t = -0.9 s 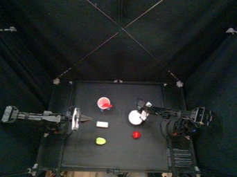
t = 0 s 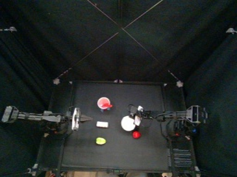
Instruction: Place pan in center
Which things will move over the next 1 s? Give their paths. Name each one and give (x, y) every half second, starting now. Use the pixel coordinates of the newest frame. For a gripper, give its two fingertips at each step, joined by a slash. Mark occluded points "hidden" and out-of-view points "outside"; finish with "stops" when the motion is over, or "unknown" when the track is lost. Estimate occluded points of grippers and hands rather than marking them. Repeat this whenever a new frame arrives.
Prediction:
white pan: (129, 123) (124, 129) (122, 132)
right gripper: (130, 116)/(130, 118) (125, 121)/(125, 123) (122, 123)/(122, 125)

